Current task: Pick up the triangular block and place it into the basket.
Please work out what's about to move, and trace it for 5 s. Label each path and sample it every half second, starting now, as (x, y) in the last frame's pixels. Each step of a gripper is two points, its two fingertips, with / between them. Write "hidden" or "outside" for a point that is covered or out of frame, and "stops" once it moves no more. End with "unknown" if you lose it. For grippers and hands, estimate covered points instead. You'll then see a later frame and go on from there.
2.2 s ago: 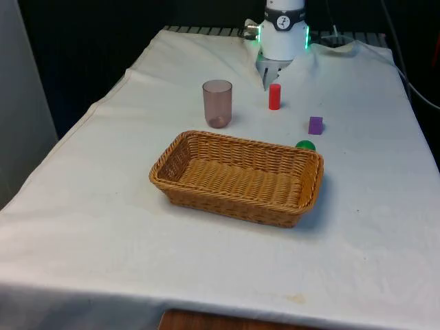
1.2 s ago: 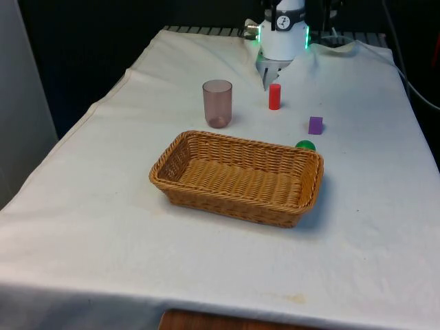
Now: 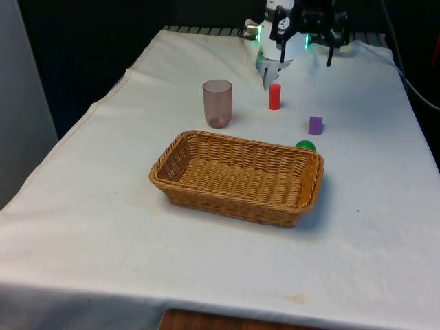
purple triangular block: (316, 125) (316, 125) (316, 125) (316, 125) (316, 125) (316, 125) (316, 125) (316, 125) (317, 123) (323, 113) (330, 103)
black two-finger gripper: (282, 62)/(329, 65) (278, 80)/(323, 84) (279, 91)/(322, 96) (282, 99)/(323, 104) (283, 109)/(324, 113) (289, 113)/(327, 116) (294, 116)/(331, 119) (299, 119)/(334, 122) (309, 121)/(326, 122) (315, 110)/(332, 112) (321, 101)/(339, 102)

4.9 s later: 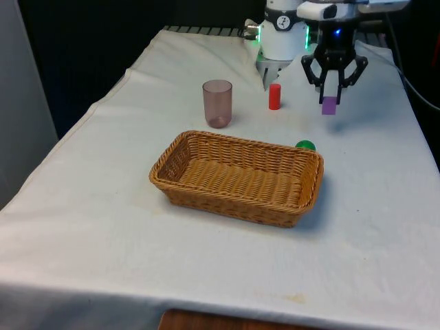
purple triangular block: (329, 105) (332, 94) (328, 92) (318, 96) (298, 109) (269, 127) (241, 151) (230, 170) (234, 171) (238, 173) (243, 184)
black two-finger gripper: (320, 103)/(338, 104) (323, 92)/(342, 93) (318, 89)/(338, 91) (307, 93)/(328, 95) (288, 106)/(309, 108) (259, 123)/(280, 126) (232, 146)/(251, 150) (221, 165)/(241, 170) (217, 165)/(244, 171) (213, 164)/(247, 172) (208, 155)/(256, 164)

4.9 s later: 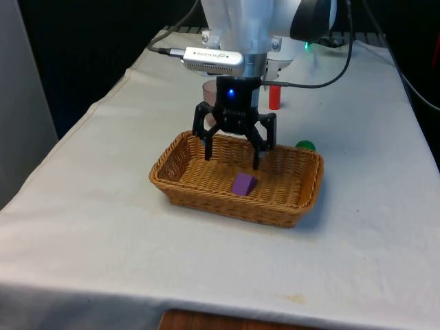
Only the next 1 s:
black two-finger gripper: (207, 159)/(255, 168) (212, 138)/(262, 146) (216, 114)/(267, 120)

